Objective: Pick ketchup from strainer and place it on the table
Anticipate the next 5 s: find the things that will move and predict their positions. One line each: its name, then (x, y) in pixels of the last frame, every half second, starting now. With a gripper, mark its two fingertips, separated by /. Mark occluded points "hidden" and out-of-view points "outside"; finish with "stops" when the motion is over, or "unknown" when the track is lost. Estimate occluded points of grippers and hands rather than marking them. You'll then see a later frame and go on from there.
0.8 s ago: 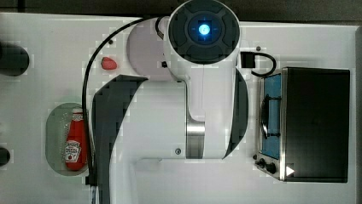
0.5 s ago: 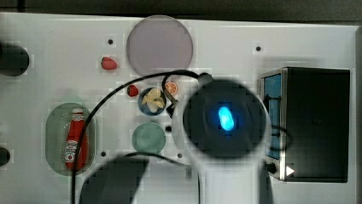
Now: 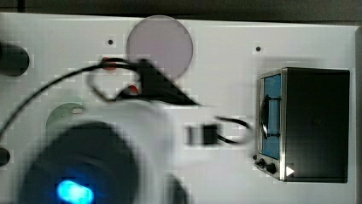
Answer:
red ketchup bottle: (76, 141) (76, 141) (76, 141) (76, 141) (76, 141) (76, 141) (70, 143) (48, 149) (46, 130) (58, 104) hidden
gripper: (173, 135)/(138, 104) (90, 130)/(56, 119) (52, 141)/(19, 138) (65, 134)/(36, 135) (86, 144)/(61, 144) (86, 140)/(63, 139) (77, 141)/(61, 140) (51, 152)/(32, 148) (36, 144)/(14, 141) (83, 105)/(61, 99) (166, 91)/(146, 84)

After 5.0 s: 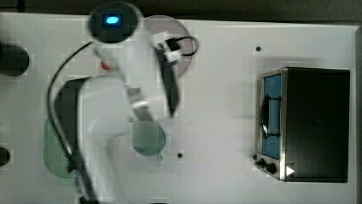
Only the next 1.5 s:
gripper: (161, 92)/(140, 85) (192, 93)/(172, 89) (198, 113)/(181, 109) (199, 120)/(176, 113)

